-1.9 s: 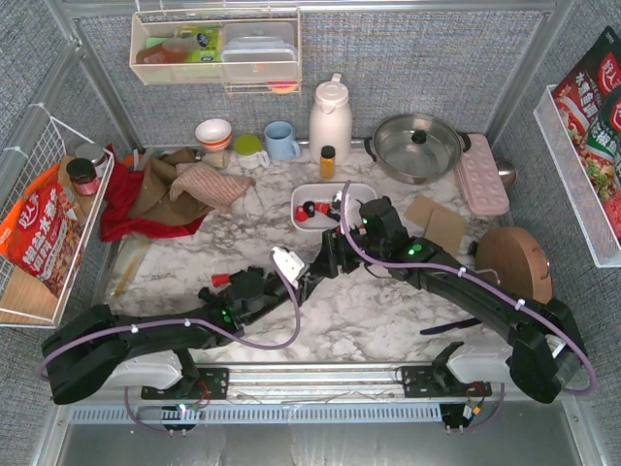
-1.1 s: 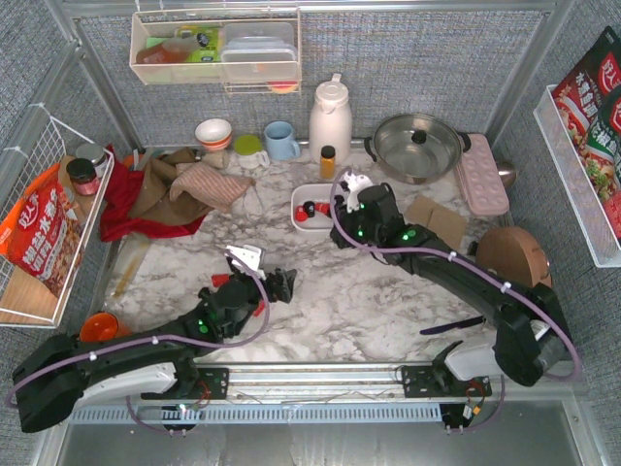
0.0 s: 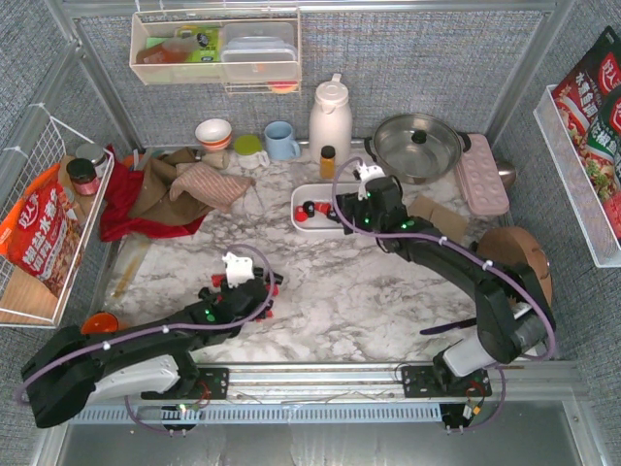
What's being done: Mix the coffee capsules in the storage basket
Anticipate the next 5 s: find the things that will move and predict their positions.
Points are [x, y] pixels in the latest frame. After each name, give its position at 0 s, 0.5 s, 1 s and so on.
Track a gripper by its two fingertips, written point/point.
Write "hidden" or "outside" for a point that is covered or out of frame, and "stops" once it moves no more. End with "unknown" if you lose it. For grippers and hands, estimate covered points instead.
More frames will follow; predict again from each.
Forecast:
red coffee capsule: hidden hidden hidden hidden hidden [295, 258] [297, 260] [307, 248] [340, 225] hidden hidden
red coffee capsule: [266, 313] [246, 345] [236, 362] stops
robot's left gripper: [243, 299]/[264, 299] [255, 299]/[273, 300] [251, 305]/[269, 305] [262, 291]/[276, 292] [279, 270]/[292, 277] [294, 255]/[306, 264] [297, 254]/[308, 263] [278, 246]/[307, 263] [239, 278]/[270, 272] [217, 318]/[247, 300] [225, 345]/[246, 335]
robot's right gripper: [342, 219]/[363, 213] [348, 233]/[369, 227] [347, 232]/[368, 226] [344, 234]/[364, 228] [319, 246]/[337, 239] [298, 253]/[312, 247] [295, 255]/[302, 252] [302, 247]/[308, 245] [337, 205]/[349, 201] [336, 205]/[359, 198] [339, 220]/[362, 214]

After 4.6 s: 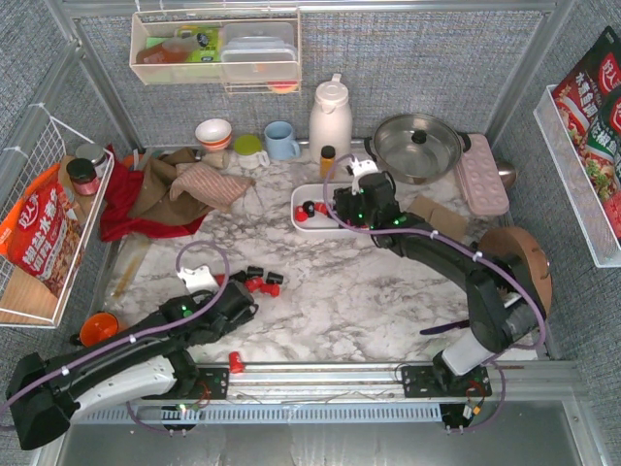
red coffee capsule: [236, 362] [236, 362] [236, 362] [237, 363] hidden hidden hidden [319, 215] [319, 219] stops
robot's left gripper: [218, 328]/[247, 311] [225, 347]/[245, 337] [227, 359]/[245, 352] [233, 356]/[243, 353] [245, 325]/[255, 322] [273, 241]/[282, 238] [303, 197]/[312, 195] [305, 191]/[316, 189] [295, 188]/[325, 184] [246, 194]/[280, 188] [193, 253]/[229, 247]
robot's right gripper: [338, 211]/[361, 204] [339, 220]/[362, 214] [338, 223]/[361, 217] [337, 224]/[360, 217] [341, 227]/[364, 220] [358, 251]/[382, 244] [363, 250]/[387, 245] [364, 248]/[388, 244] [362, 246]/[393, 242] [377, 245]/[410, 248] [345, 240]/[369, 235]

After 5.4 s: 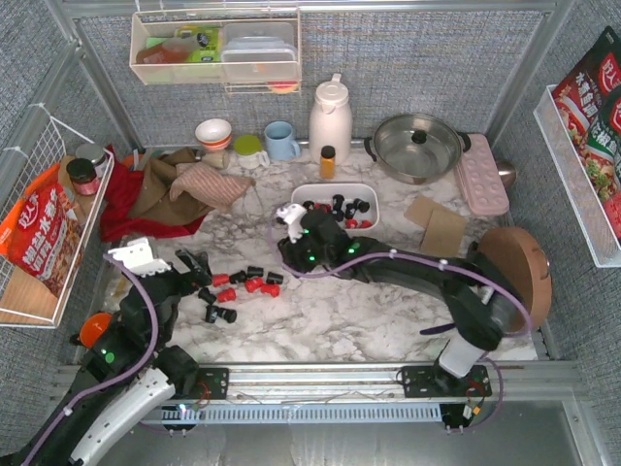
black coffee capsule: [275, 279] [275, 279] [275, 279] hidden hidden hidden hidden [339, 222] [339, 222] hidden hidden
robot's right gripper: [282, 266]/[293, 255] [272, 281]/[278, 272] [271, 283]/[277, 274] [277, 262]/[281, 256] [334, 211]/[341, 209] [330, 217]/[348, 212] [279, 268]/[290, 253] [261, 295]/[269, 278] [271, 290]/[276, 280] [299, 237]/[308, 229] [330, 201]/[348, 196]

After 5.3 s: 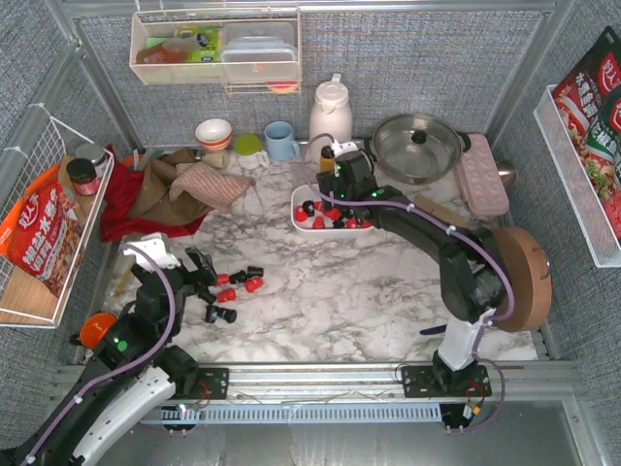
robot's left gripper: [174, 266]/[209, 255] [181, 264]/[216, 253] [201, 271]/[234, 258] [211, 303]/[236, 287] [212, 319]/[234, 303] [217, 318]/[237, 298] [221, 320]/[235, 304] [221, 321]/[233, 308] [227, 310]/[238, 299] [239, 286]/[248, 280] [272, 260]/[282, 256]
robot's right gripper: [326, 197]/[353, 190] [337, 236]/[364, 223] [343, 242]/[369, 228] [342, 251]/[368, 238] [341, 249]/[367, 238] [341, 250]/[367, 239] [340, 251]/[366, 239] [340, 251]/[366, 240] [339, 251]/[365, 240] [338, 252]/[364, 241] [334, 252]/[359, 240]

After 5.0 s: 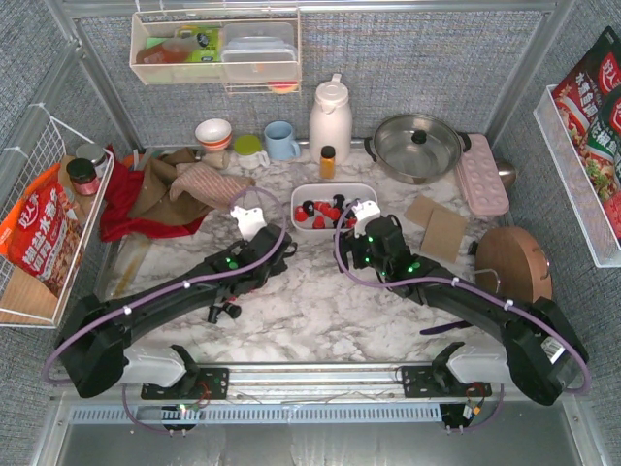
black coffee capsule: [232, 310] [232, 311] [232, 311] [232, 311] [231, 312] [230, 314] [236, 304] hidden hidden [323, 197] [323, 197]
robot's left gripper: [272, 260]/[282, 257] [229, 304]/[244, 292] [215, 314]/[224, 300] [221, 305]/[230, 291] [221, 315]/[230, 302] [224, 315]/[231, 305] [233, 287]/[241, 279] [256, 225]/[265, 221] [303, 179]/[312, 177] [297, 186]/[321, 179] [254, 213]/[285, 205]
robot's right gripper: [334, 252]/[359, 240] [333, 255]/[358, 243] [332, 256]/[357, 244] [332, 256]/[356, 244] [331, 256]/[356, 244] [331, 256]/[356, 244] [332, 256]/[357, 244] [345, 251]/[372, 241] [353, 246]/[382, 239] [353, 246]/[382, 239] [346, 249]/[374, 240]

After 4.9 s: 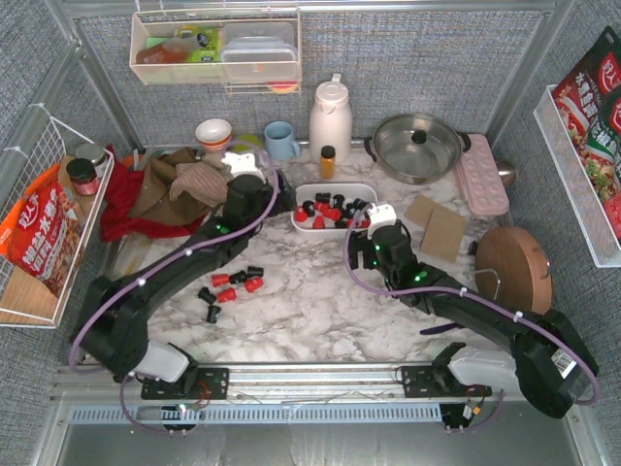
red coffee capsule: [253, 283] [253, 283] [253, 283] [248, 286] hidden hidden hidden [347, 203] stops
robot's left gripper: [263, 197]/[294, 189] [220, 253]/[251, 244] [186, 266]/[220, 257] [181, 265]/[215, 256] [178, 264]/[212, 255] [176, 264]/[210, 254] [176, 264]/[210, 254] [179, 265]/[213, 255] [181, 268]/[214, 256] [197, 303]/[225, 282] [203, 326]/[225, 307]
robot's right gripper: [348, 248]/[377, 240] [322, 257]/[347, 246] [257, 278]/[281, 264] [236, 287]/[258, 271] [244, 286]/[260, 275] [250, 278]/[263, 269] [315, 205]/[329, 200] [339, 193]/[365, 188] [357, 246]/[383, 238] [357, 253]/[383, 246] [356, 251]/[382, 245]

